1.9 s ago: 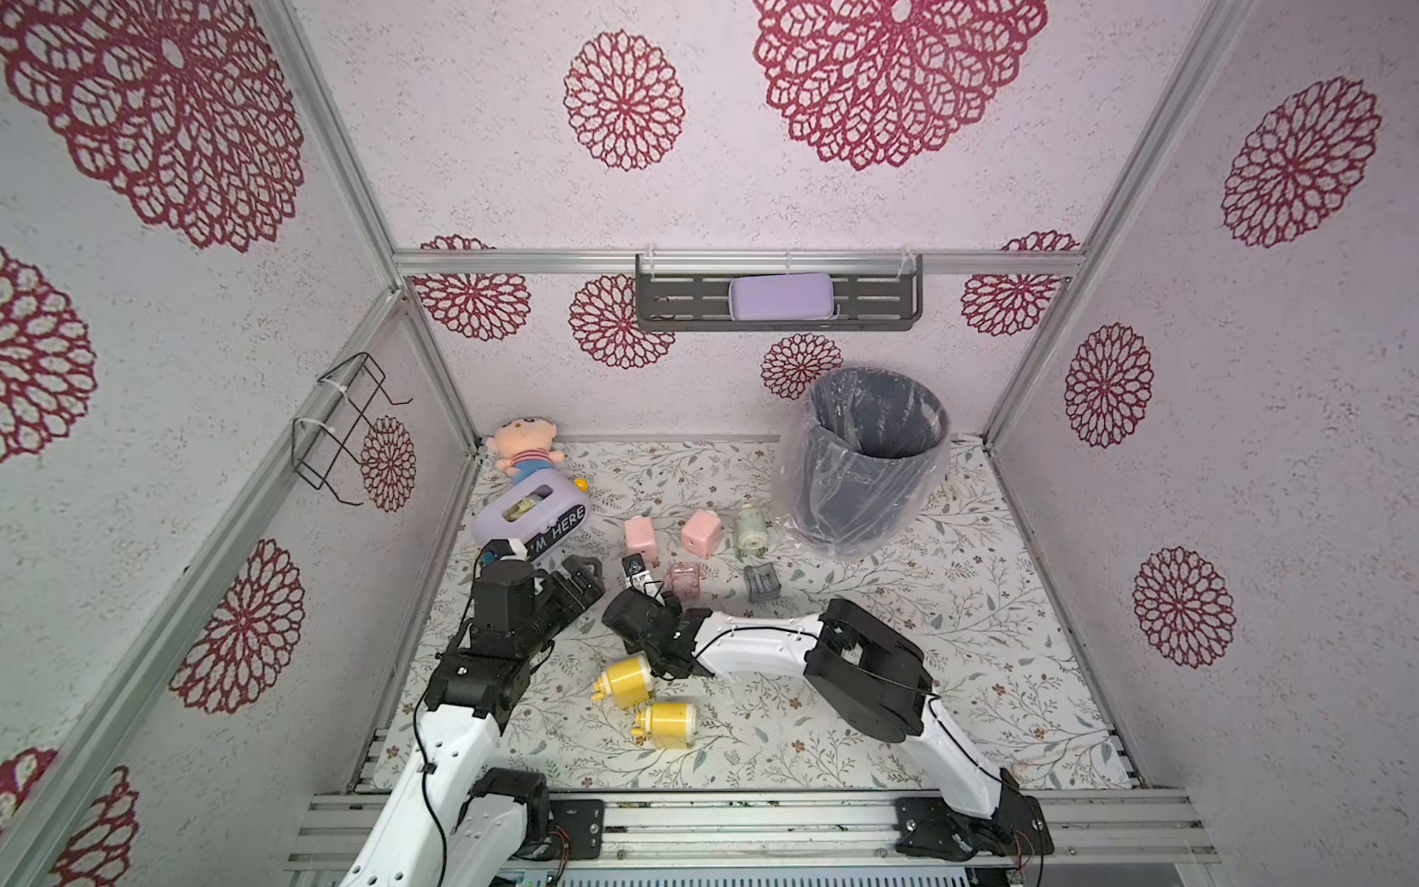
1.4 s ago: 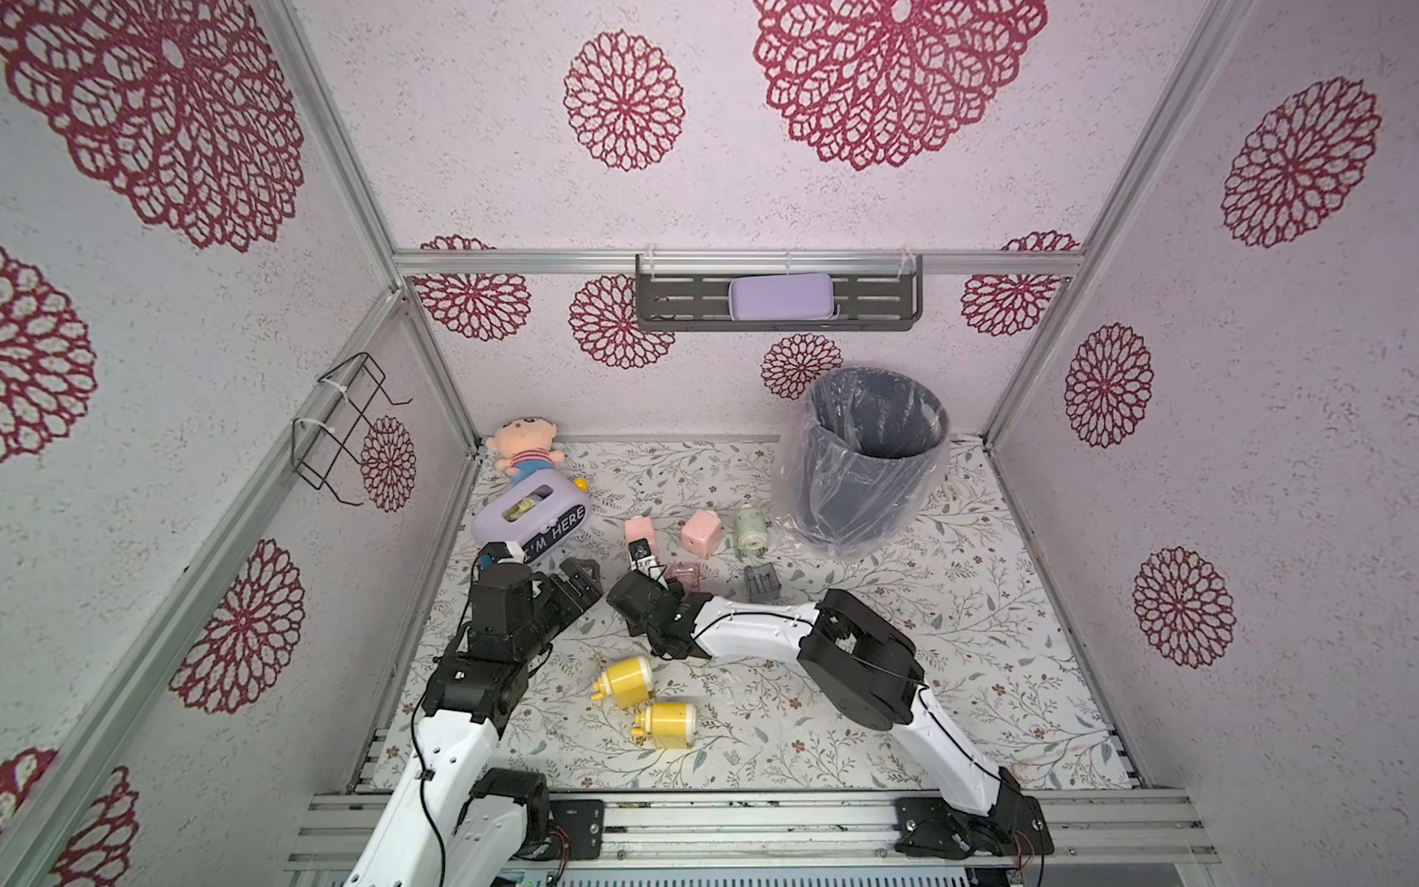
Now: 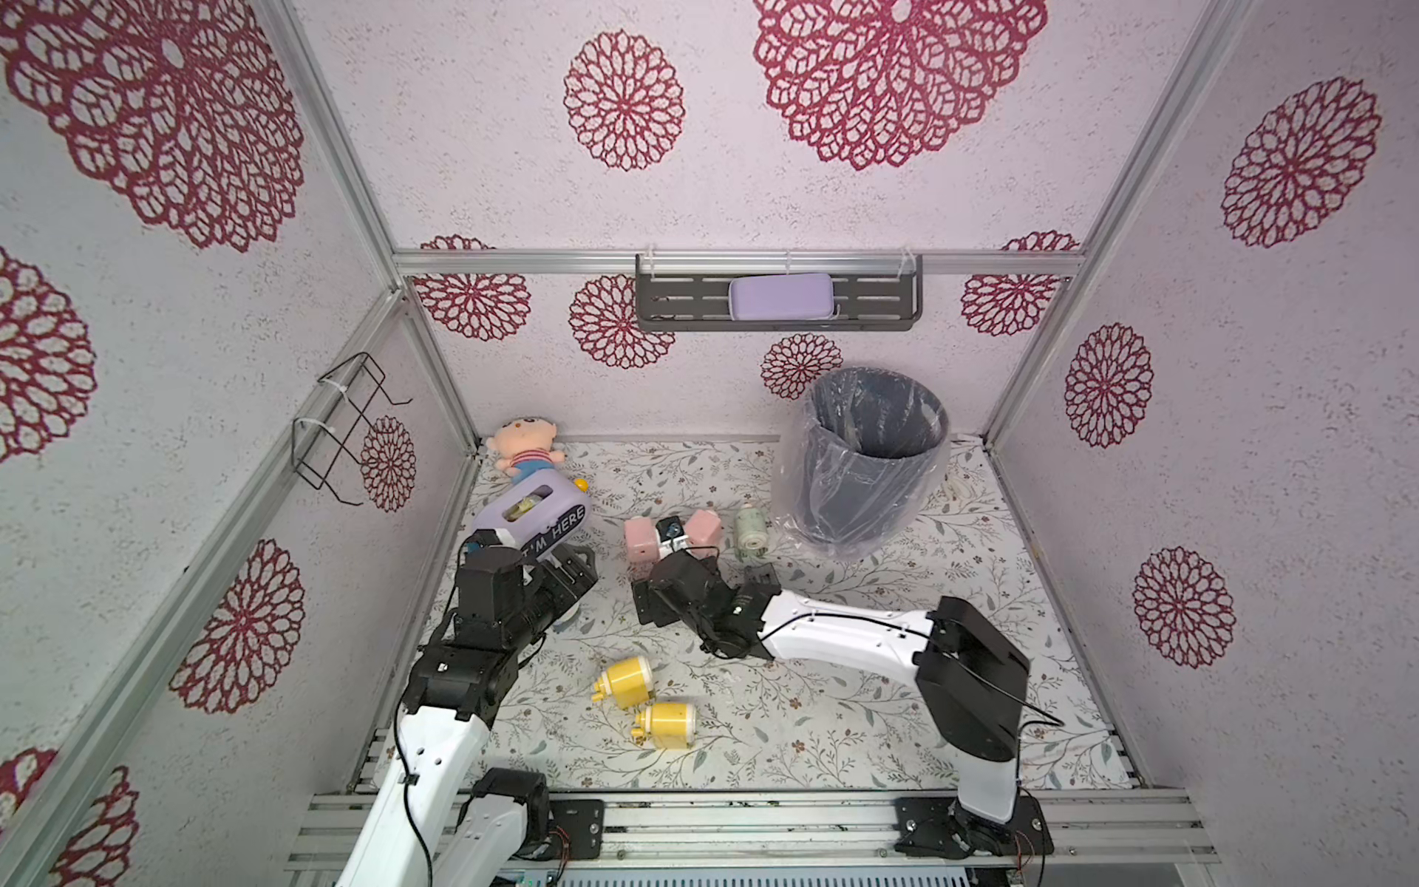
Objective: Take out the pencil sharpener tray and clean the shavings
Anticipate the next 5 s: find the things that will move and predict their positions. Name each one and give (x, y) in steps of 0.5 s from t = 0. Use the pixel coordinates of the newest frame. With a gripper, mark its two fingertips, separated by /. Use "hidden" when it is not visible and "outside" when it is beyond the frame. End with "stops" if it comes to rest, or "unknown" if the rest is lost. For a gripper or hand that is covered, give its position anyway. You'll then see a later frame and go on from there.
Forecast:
blue pencil sharpener: hidden hidden hidden hidden (557, 605) (557, 605) (561, 608) (554, 603) (590, 586) (615, 581) (619, 584)
translucent blue-grey shavings tray: hidden hidden hidden hidden (554, 619) (554, 619) (559, 621) (552, 616) (589, 597) (615, 594) (619, 598)
robot's left gripper: (552, 589)/(591, 552) (540, 613)/(575, 571) (542, 632)/(580, 586) (518, 618)/(561, 575) (529, 610)/(571, 573) (528, 612)/(562, 577) (541, 614)/(566, 588) (538, 613)/(561, 587) (566, 587)/(591, 558) (603, 589)/(626, 558) (613, 602)/(634, 570)
robot's right gripper: (637, 584)/(688, 567) (712, 614)/(767, 596) (744, 621)/(798, 603) (737, 627)/(788, 605) (742, 638)/(793, 615) (750, 640)/(800, 618) (752, 643)/(802, 622) (759, 642)/(809, 620) (751, 624)/(802, 600) (720, 627)/(766, 590) (672, 635)/(702, 592)

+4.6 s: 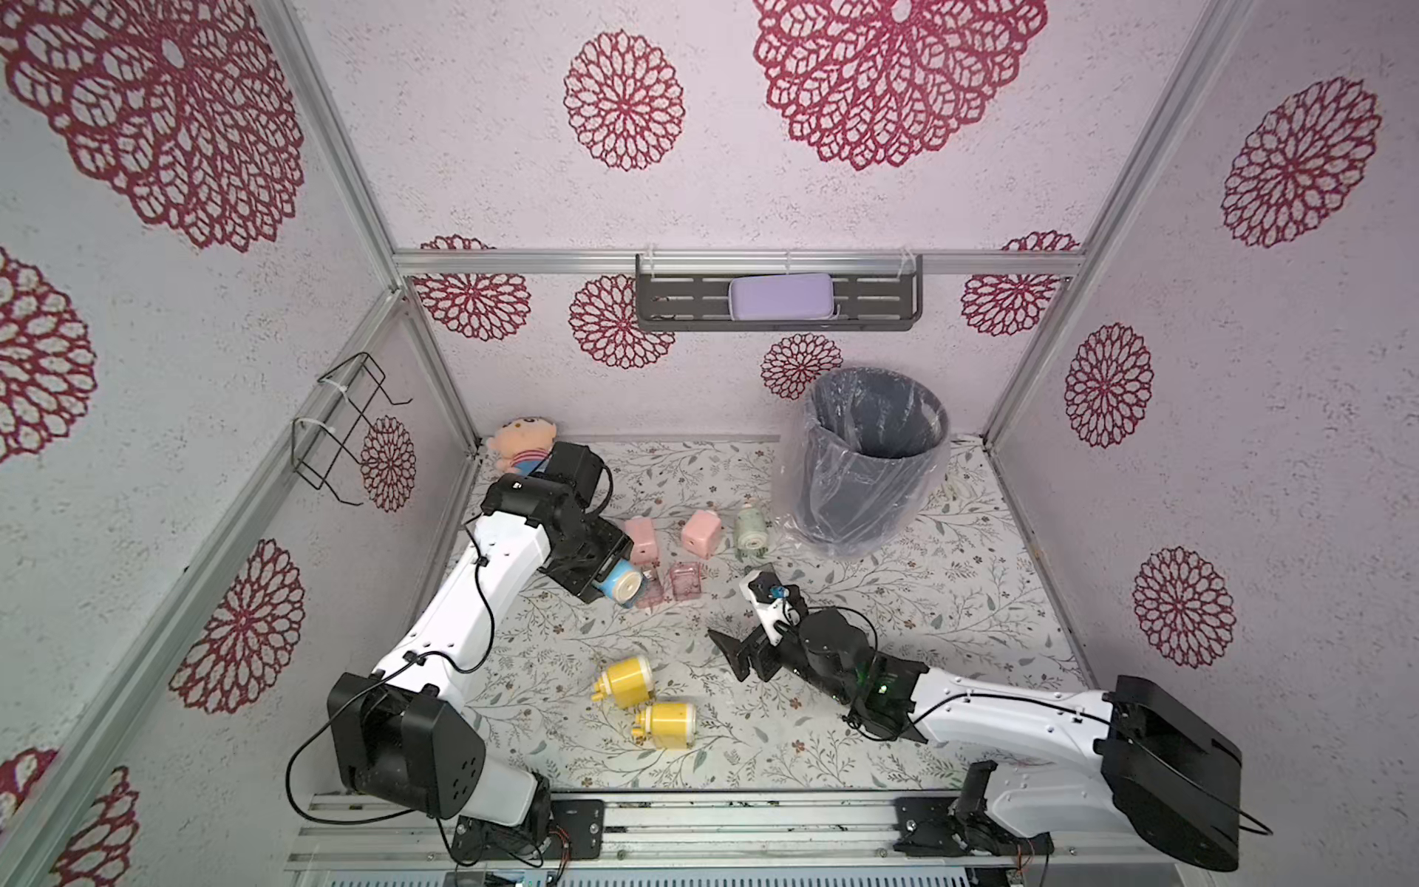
robot's right gripper: (711, 632)/(754, 592) (662, 634)/(691, 591) (641, 632)/(664, 591) (628, 627)/(647, 592) (625, 631)/(645, 594) (625, 633)/(645, 594) (624, 633)/(644, 596) (626, 631)/(642, 600) (625, 632)/(644, 596) stops

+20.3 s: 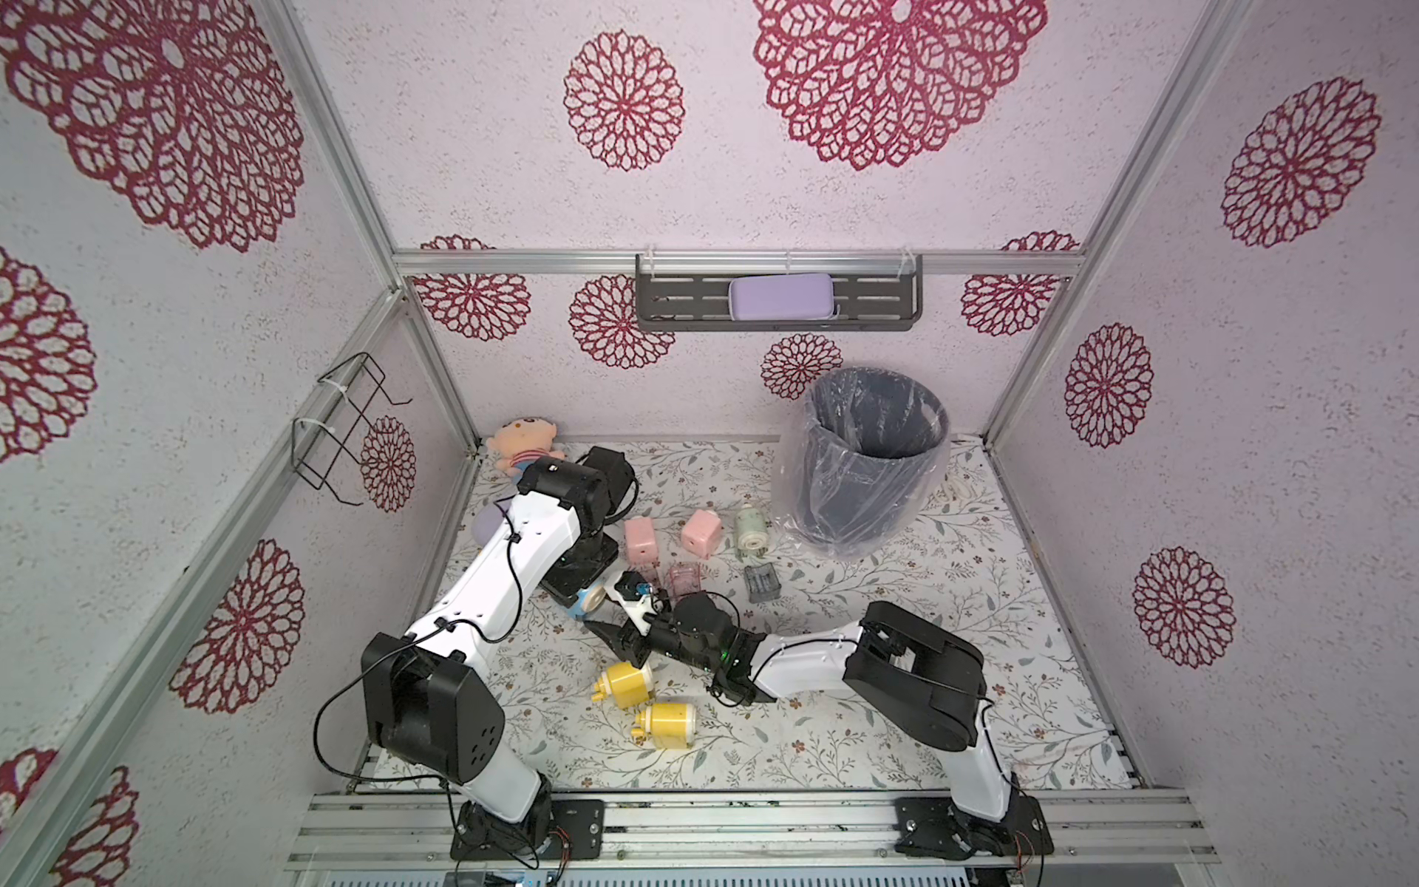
blue pencil sharpener: (588, 599) (581, 594) (586, 597) (588, 599) (588, 600) (592, 604) (592, 606) (578, 601) (570, 593) (579, 578) (571, 573)
translucent blue-grey shavings tray: (594, 610) (585, 603) (590, 606) (592, 608) (593, 608) (598, 612) (604, 613) (611, 606) (625, 603) (668, 611) (689, 614)
robot's left gripper: (561, 600)/(587, 573) (557, 598)/(582, 570) (565, 602)/(590, 575) (565, 603)/(590, 575) (564, 603)/(589, 575) (566, 607)/(590, 579) (571, 608)/(596, 580) (573, 609)/(597, 581) (549, 601)/(573, 574) (553, 585)/(580, 560) (567, 568)/(596, 553)
robot's right gripper: (587, 621)/(605, 593) (590, 628)/(616, 591) (571, 613)/(598, 576) (575, 621)/(603, 581) (580, 618)/(600, 590) (586, 623)/(606, 595) (593, 626)/(612, 597) (597, 626)/(616, 598) (619, 623)/(639, 597) (649, 619)/(666, 599) (677, 619)/(696, 600)

